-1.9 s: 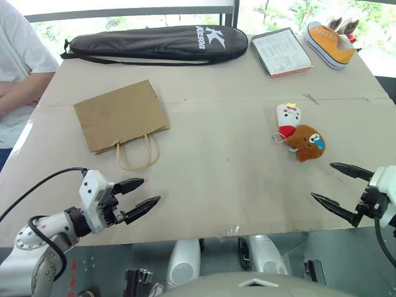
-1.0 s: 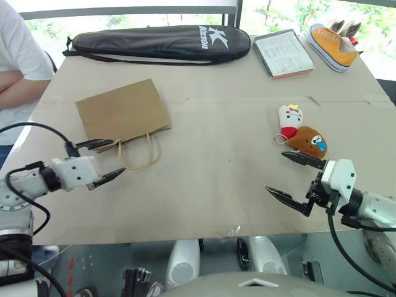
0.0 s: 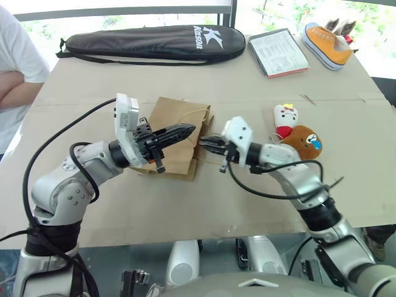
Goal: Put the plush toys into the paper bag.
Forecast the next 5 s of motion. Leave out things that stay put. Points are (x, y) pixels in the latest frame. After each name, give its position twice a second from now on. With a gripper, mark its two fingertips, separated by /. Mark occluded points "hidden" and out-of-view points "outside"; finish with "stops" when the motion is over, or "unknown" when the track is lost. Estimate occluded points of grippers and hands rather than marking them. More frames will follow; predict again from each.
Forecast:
brown paper bag: (173, 138) (169, 136) (166, 129) (171, 114) (170, 111) (171, 108) (176, 118) (158, 133) (153, 158) (176, 126) (183, 117)
brown bear plush toy: (304, 142) (304, 142) (304, 142) (304, 142) (304, 142) (306, 141) (223, 113) (189, 123) (178, 143) (196, 119) (200, 119)
left gripper: (194, 126)/(196, 128) (162, 80)/(163, 83) (137, 61)/(139, 63) (155, 62)/(158, 64) (157, 63)/(159, 65) (160, 64)/(162, 66) (177, 74)/(179, 75) (179, 81)/(181, 83) (176, 84)/(178, 85) (181, 64)/(184, 66) (192, 69)/(194, 72)
right gripper: (200, 138)/(199, 143) (181, 146)/(180, 149) (186, 134)/(184, 137) (207, 116)/(199, 124) (272, 116)/(269, 118) (306, 140)/(304, 145) (230, 118)/(228, 123) (184, 122)/(183, 126) (173, 134)/(176, 155) (198, 118)/(197, 129) (199, 116)/(197, 124)

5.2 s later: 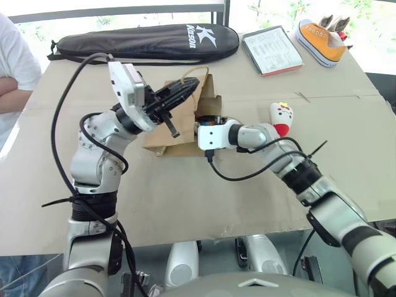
brown paper bag: (183, 119) (184, 119) (188, 119) (190, 119) (183, 118) (179, 127) (181, 134) (167, 141) (169, 134) (162, 137) (159, 143)
brown bear plush toy: (197, 126) (195, 125) (195, 124) (194, 122) (188, 120) (185, 126) (187, 129) (178, 137) (179, 134) (173, 139) (174, 145)
white and red plush toy: (285, 121) (285, 121) (285, 121) (277, 118) (238, 112) (206, 119) (205, 118) (201, 132) (203, 134) (196, 136) (198, 141)
left gripper: (197, 79)/(199, 81) (198, 81)/(200, 83) (193, 78)/(195, 80) (189, 74)/(191, 76) (188, 70)/(190, 72) (198, 75)/(200, 77) (191, 79)/(193, 82) (197, 75)/(199, 78) (217, 68)/(219, 71) (206, 91)/(208, 94) (175, 106)/(177, 109)
right gripper: (194, 119)/(191, 129) (219, 117)/(217, 127) (255, 116)/(252, 125) (276, 114)/(273, 122) (240, 108)/(237, 114) (202, 113)/(200, 119) (203, 116)/(201, 122) (198, 127)/(197, 133) (200, 130)/(198, 136) (194, 130)/(192, 139) (212, 131)/(204, 146)

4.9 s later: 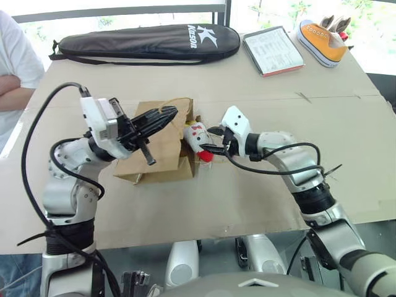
brown paper bag: (159, 143) (160, 143) (157, 144) (172, 133) (197, 116) (205, 121) (209, 123) (207, 110) (203, 96) (197, 97) (197, 94)
brown bear plush toy: (174, 145) (174, 145) (173, 146) (186, 134) (209, 113) (217, 119) (220, 125) (220, 114) (215, 99) (209, 98) (208, 97)
white and red plush toy: (198, 141) (197, 142) (194, 143) (197, 129) (203, 106) (206, 108) (209, 112) (200, 113) (197, 97) (192, 96) (192, 94)
left gripper: (176, 107)/(178, 110) (170, 103)/(173, 106) (169, 101)/(172, 104) (162, 88)/(164, 91) (149, 69)/(152, 71) (160, 66)/(162, 68) (167, 69)/(170, 71) (139, 74)/(141, 75) (149, 73)/(155, 77) (151, 95)/(165, 104) (167, 115)/(186, 125)
right gripper: (207, 130)/(199, 145) (232, 137)/(222, 149) (222, 156)/(220, 160) (222, 123)/(220, 125) (228, 67)/(226, 69) (234, 79)/(232, 82) (236, 105)/(235, 108) (271, 90)/(269, 93) (257, 103)/(253, 110) (246, 108)/(241, 116) (216, 112)/(214, 114)

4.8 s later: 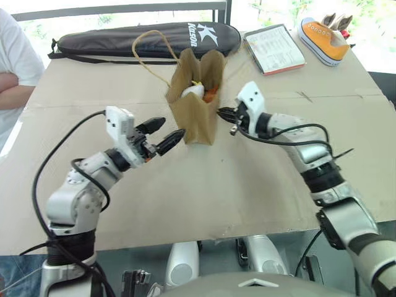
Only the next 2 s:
brown paper bag: (196, 97) (198, 91) (199, 85) (211, 93) (231, 116)
white and red plush toy: (192, 96) (191, 91) (190, 85) (189, 82) hidden
left gripper: (165, 119)/(185, 130) (169, 110)/(187, 119) (174, 102)/(189, 107) (181, 102)/(191, 105) (189, 113)/(192, 115)
right gripper: (218, 110)/(217, 112) (212, 115)/(210, 118) (205, 121)/(203, 124) (225, 133)/(224, 137) (284, 152)/(282, 157)

